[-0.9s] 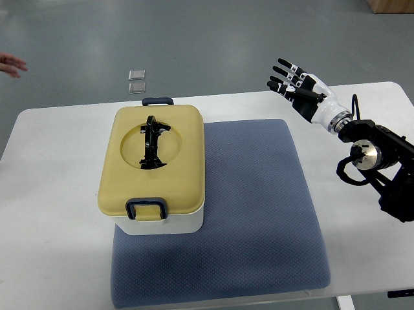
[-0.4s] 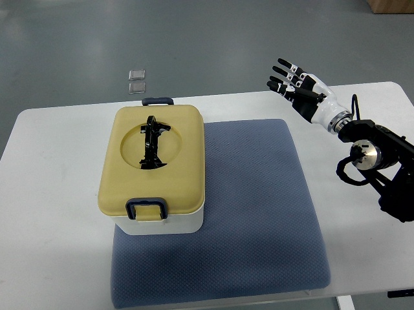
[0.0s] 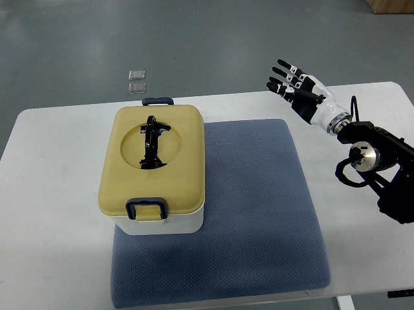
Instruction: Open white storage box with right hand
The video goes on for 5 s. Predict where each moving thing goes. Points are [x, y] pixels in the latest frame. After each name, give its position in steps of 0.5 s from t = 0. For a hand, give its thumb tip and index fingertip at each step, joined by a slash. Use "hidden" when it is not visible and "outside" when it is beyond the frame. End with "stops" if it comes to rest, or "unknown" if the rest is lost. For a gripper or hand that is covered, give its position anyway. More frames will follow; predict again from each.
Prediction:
white and black robot hand: [287, 94]/[267, 85] [290, 93]/[270, 85] [296, 92]/[274, 85] [296, 87]/[276, 80] [256, 76]/[235, 52] [209, 64]/[184, 20] [174, 96]/[125, 56] [162, 123]/[93, 99] [165, 135]/[106, 123] [165, 141]/[120, 138] [163, 141]/[136, 145]

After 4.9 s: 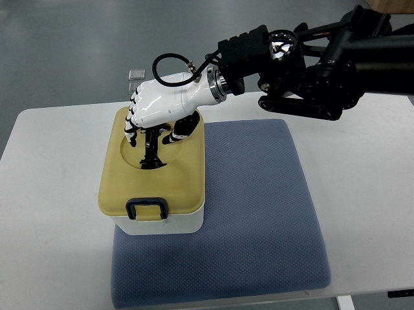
yellow box lid with black handle: [153, 159] [153, 158] [146, 154] [188, 147] [231, 139] [267, 138] [261, 166] [260, 174] stops
white and black robot hand: [163, 142]/[134, 146] [161, 137]/[144, 143] [157, 126]/[136, 130] [203, 121]/[184, 121] [248, 116]/[232, 112] [287, 117]/[273, 109] [278, 146]/[265, 142] [277, 172]/[244, 156] [266, 101]/[251, 78] [256, 31]/[259, 2] [289, 64]/[270, 56]

